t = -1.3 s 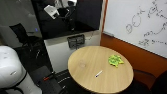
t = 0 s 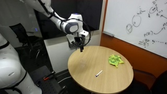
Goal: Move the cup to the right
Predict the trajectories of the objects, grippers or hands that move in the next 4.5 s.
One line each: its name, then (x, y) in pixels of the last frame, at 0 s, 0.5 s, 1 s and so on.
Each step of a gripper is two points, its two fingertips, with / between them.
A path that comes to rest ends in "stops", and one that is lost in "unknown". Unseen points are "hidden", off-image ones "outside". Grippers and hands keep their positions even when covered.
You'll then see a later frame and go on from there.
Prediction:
clear plastic cup: (82, 63) (82, 63) (82, 63) (83, 63) (83, 63) (85, 62) (89, 63) (92, 63) (94, 65) (94, 65)
gripper: (82, 51)/(79, 47) (83, 58)/(80, 54) (84, 62)/(82, 58) (84, 65)/(83, 61) (84, 64)/(84, 63) (87, 61)/(87, 60) (93, 59)/(93, 59) (94, 63)/(94, 63) (94, 64)/(94, 63) (95, 61)/(95, 58)

